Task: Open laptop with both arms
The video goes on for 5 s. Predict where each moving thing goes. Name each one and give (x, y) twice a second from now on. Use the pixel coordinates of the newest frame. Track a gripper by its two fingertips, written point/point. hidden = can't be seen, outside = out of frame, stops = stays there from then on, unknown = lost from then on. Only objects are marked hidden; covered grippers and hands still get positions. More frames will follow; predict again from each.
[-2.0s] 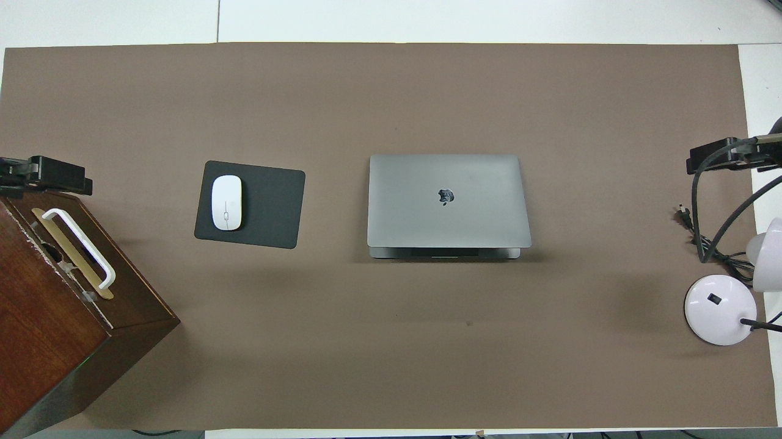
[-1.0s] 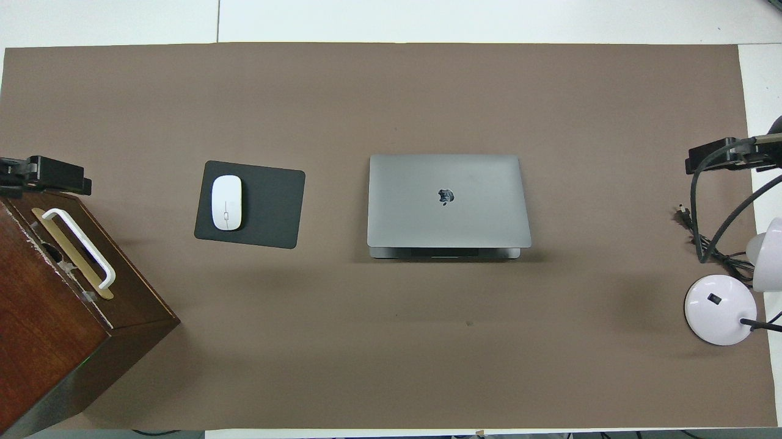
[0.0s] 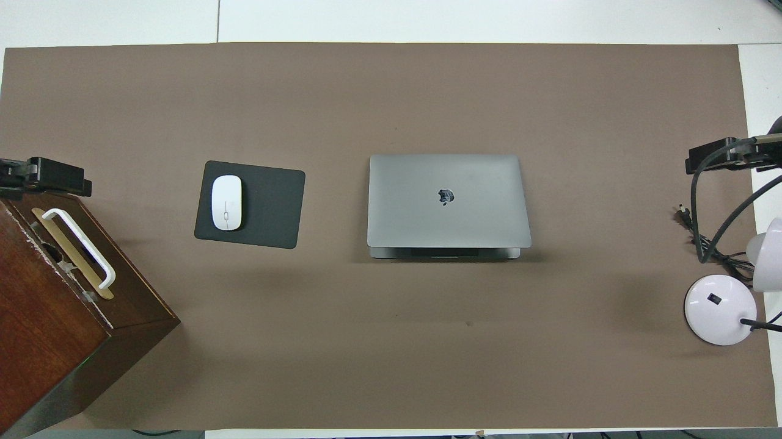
robot's left gripper: (82, 187)/(15, 191) (79, 191)/(12, 195) (60, 195)/(47, 196) (66, 194)/(66, 194) (114, 199)/(114, 199) (165, 208)/(164, 208) (223, 217)/(223, 217) (274, 234)/(274, 234) (315, 240)/(315, 240) (346, 252)/(346, 252) (359, 254)/(359, 254)
robot's right gripper: (759, 162)/(692, 165) (759, 161)/(692, 163) (748, 155)/(684, 158) (713, 170)/(656, 169) (691, 211)/(639, 209) (649, 241)/(608, 237) (588, 257)/(555, 250) (539, 274)/(511, 263) (510, 292)/(486, 275) (497, 302)/(476, 280) (485, 309)/(463, 286)

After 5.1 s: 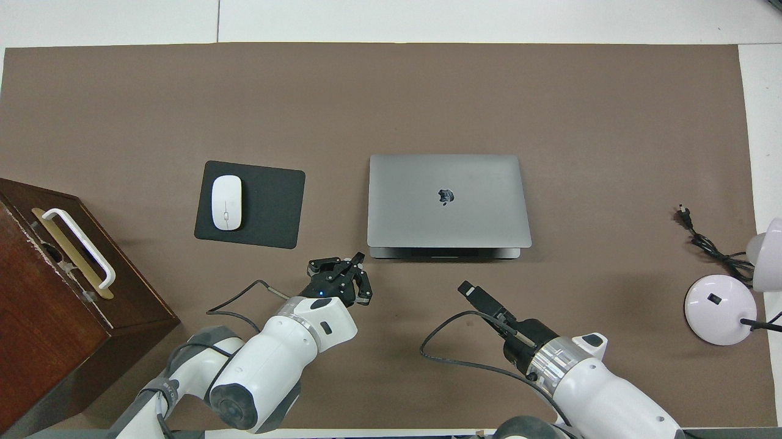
robot's left gripper: (360, 253)/(360, 253) (375, 242)/(375, 242) stops
robot's right gripper: (485, 309)/(463, 286) (479, 303)/(457, 278) (477, 298)/(455, 273) (473, 292)/(451, 266) (477, 280)/(455, 253) (476, 269)/(454, 242) (477, 262)/(455, 235) (474, 249)/(453, 221) (471, 243)/(450, 214) (464, 233)/(444, 203) (455, 222)/(435, 192)

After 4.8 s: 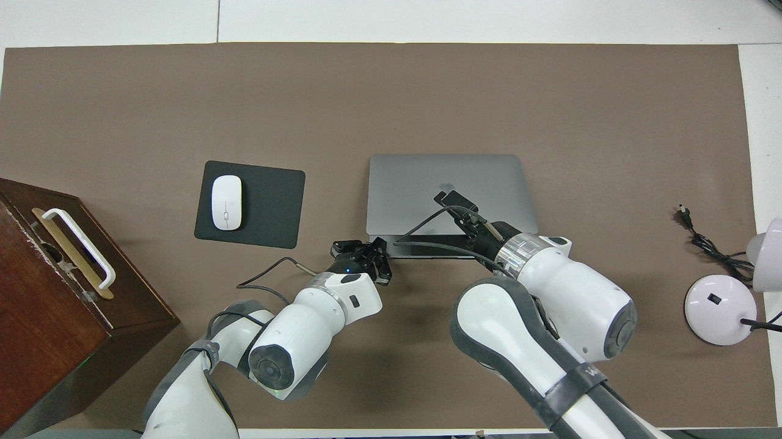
silver laptop: (450, 206) (450, 206) (450, 206) (450, 206) (450, 205) (450, 205) (449, 205) (448, 202) (448, 196) (449, 188) (450, 181)
robot's right gripper: (459, 227)/(439, 197) (451, 216)/(431, 186) (442, 208)/(422, 177) (439, 203)/(420, 172) (438, 193)/(419, 160) (436, 178)/(419, 144) (438, 163)/(421, 128) (438, 152)/(422, 115) (439, 141)/(423, 104) (443, 129)/(427, 91) (449, 117)/(434, 78)

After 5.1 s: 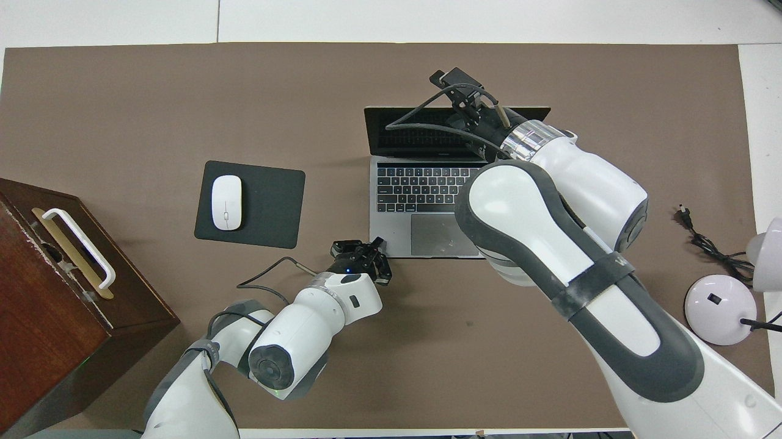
robot's left gripper: (379, 237)/(379, 237) (379, 237)/(379, 237) (379, 237)/(379, 237) (380, 234)/(380, 233) (390, 219)/(390, 219) (389, 214)/(388, 214) (374, 197)/(374, 197) (330, 174)/(329, 174) (252, 161)/(252, 161) (152, 168)/(151, 168) (53, 193)/(52, 193)
robot's right gripper: (450, 116)/(435, 77) (449, 114)/(434, 75) (406, 112)/(394, 66) (392, 89)/(368, 33) (421, 92)/(386, 32) (555, 119)/(497, 78) (744, 134)/(667, 123) outside/(748, 157) (777, 193)/(707, 193) (757, 197)/(692, 189) (731, 188)/(666, 186)

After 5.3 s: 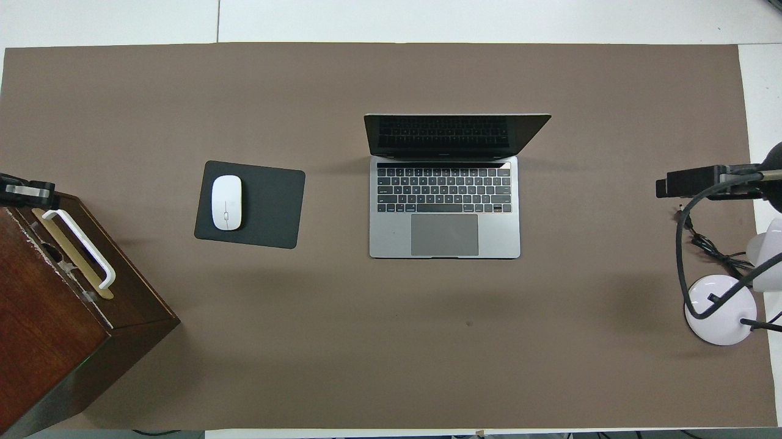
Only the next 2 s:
robot's left gripper: (47, 201)/(46, 201) (56, 202)/(6, 200) (87, 195)/(17, 198) (86, 197)/(17, 201) (77, 203)/(5, 207)
robot's right gripper: (733, 188)/(669, 187) (750, 189)/(686, 190) (754, 193)/(688, 194) (751, 189)/(685, 191) (760, 190)/(693, 191)

